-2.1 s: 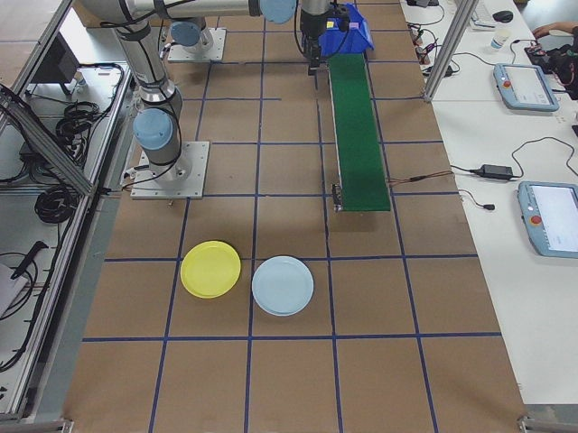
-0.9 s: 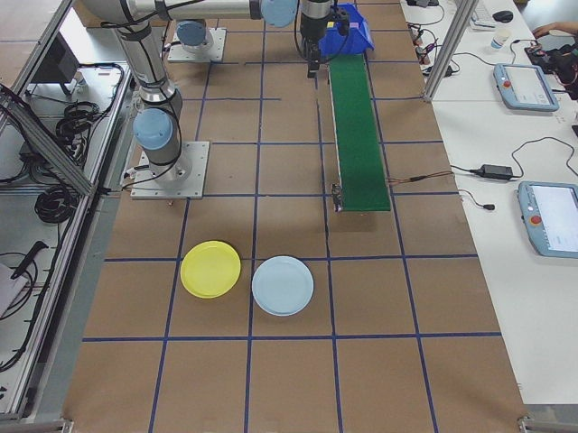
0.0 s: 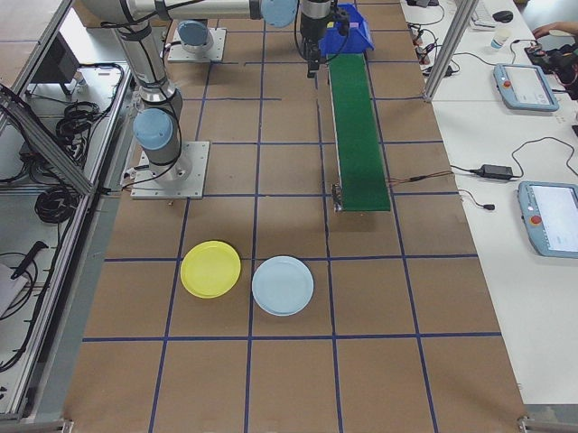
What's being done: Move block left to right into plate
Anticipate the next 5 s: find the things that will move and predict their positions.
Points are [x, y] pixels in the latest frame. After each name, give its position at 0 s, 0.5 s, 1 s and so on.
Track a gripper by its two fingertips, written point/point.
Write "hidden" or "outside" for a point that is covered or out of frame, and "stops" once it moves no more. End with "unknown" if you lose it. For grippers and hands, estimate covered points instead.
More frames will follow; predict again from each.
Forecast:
yellow block: hidden hidden hidden hidden hidden hidden hidden [343, 48] [345, 51] [348, 58] [351, 64]
robot's left gripper: [332, 13]/[328, 24] [332, 18]/[328, 29] [330, 26]/[327, 34] [330, 32]/[329, 36] [336, 10]/[334, 15] outside [323, 21]/[322, 26] [343, 45]/[342, 50] [353, 41]/[351, 53] [354, 34]/[353, 47] [355, 11]/[354, 24]

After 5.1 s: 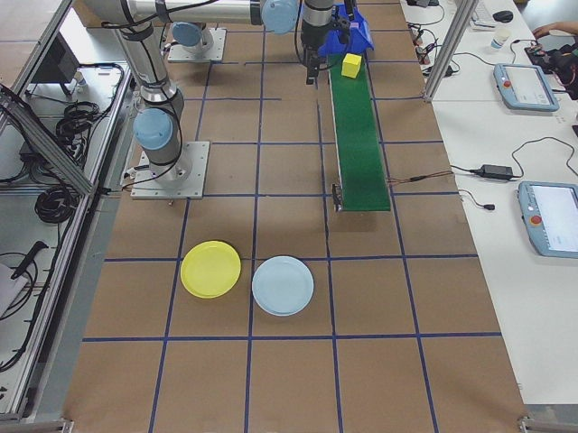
yellow block: [351, 65] [352, 70] [353, 76] [354, 81] [355, 87] [355, 93] [357, 99] [358, 106] [359, 112] [359, 118] [359, 125]
purple block: hidden hidden hidden hidden hidden hidden hidden hidden hidden [352, 2] [353, 16]
robot's left gripper: [354, 8]/[353, 21] [351, 14]/[350, 27] [351, 13]/[349, 26] [351, 18]/[349, 30] [353, 21]/[351, 32] [354, 20]/[351, 31] [355, 24]/[353, 33] [354, 28]/[353, 33] [357, 8]/[356, 14] outside [355, 5]/[353, 11]
robot's right gripper: [307, 65]/[310, 84] [308, 68]/[311, 87] [309, 70]/[311, 89] [309, 70]/[311, 89] [309, 70]/[311, 89] [310, 70]/[312, 89] [324, 81]/[325, 101] [343, 104]/[342, 126] [359, 111]/[357, 134] [367, 114]/[364, 138] [369, 116]/[366, 140]

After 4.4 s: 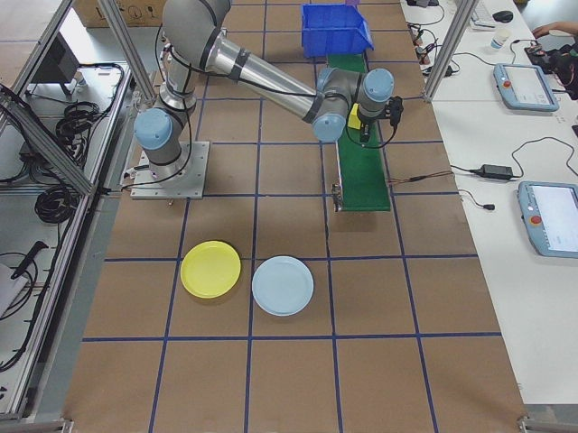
yellow block: [359, 116] [359, 124] [360, 131] [359, 140] [354, 161] [349, 182] [341, 203] [269, 226] [225, 247] [217, 252] [219, 253]
purple block: [351, 0] [353, 13] [354, 27] [356, 42] [356, 48] [356, 55] [356, 62] [357, 66] [357, 72] [358, 77] [359, 83]
robot's left gripper: outside [354, 1]/[353, 7] [358, 20]/[356, 26] [359, 36]/[358, 42] [358, 36]/[356, 48] [352, 28]/[351, 39] [337, 1]/[336, 13] outside stops
robot's right gripper: [366, 114]/[363, 138] [369, 116]/[366, 140] [369, 118]/[366, 142] [369, 121]/[365, 145] [367, 145]/[366, 156] [368, 167]/[369, 172] [347, 203]/[349, 209] [274, 225]/[274, 232] [225, 238]/[222, 262] [217, 238]/[212, 267] [250, 226]/[248, 254]

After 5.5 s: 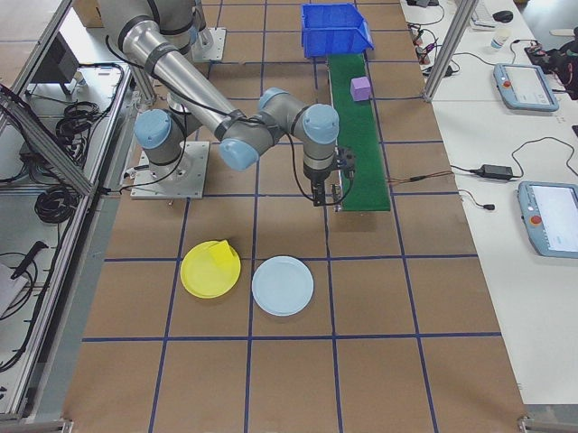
purple block: [360, 88] hidden hidden hidden hidden hidden [366, 129] [366, 134] [367, 140] [368, 145] [368, 150]
robot's right gripper: [313, 180]/[316, 205] [345, 140]/[347, 165] [362, 121]/[360, 146] [365, 118]/[362, 144] [362, 123]/[360, 148] [366, 125]/[365, 149] [372, 122]/[370, 146] [374, 123]/[372, 148] [375, 125]/[374, 149] [374, 126]/[373, 150] [372, 140]/[371, 153]

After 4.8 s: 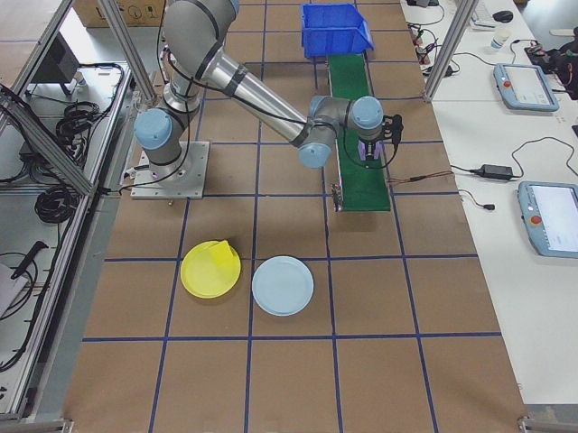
purple block: [368, 149] [368, 152] [368, 156] [343, 187] [309, 229] [274, 271] [268, 283] stops
robot's right gripper: [373, 133]/[372, 153] [371, 147]/[371, 154] [372, 150]/[373, 156] [348, 188]/[349, 195] [297, 244]/[299, 253] [269, 255]/[271, 285] [272, 254]/[274, 284] [293, 206]/[294, 235] [295, 139]/[295, 164] [299, 79]/[302, 101] [301, 39]/[307, 58]

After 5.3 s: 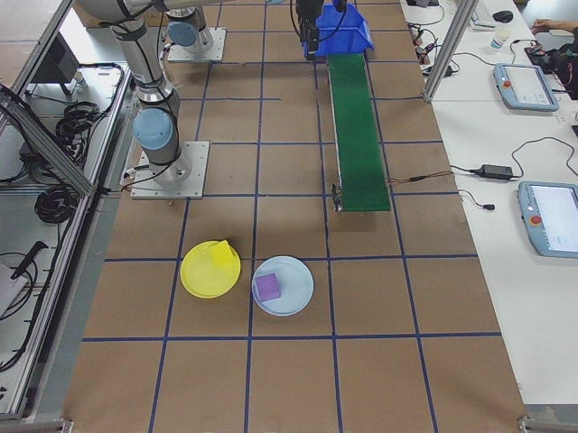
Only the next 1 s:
robot's right gripper: [305, 42]/[310, 59] [309, 47]/[315, 64] [312, 56]/[316, 74]

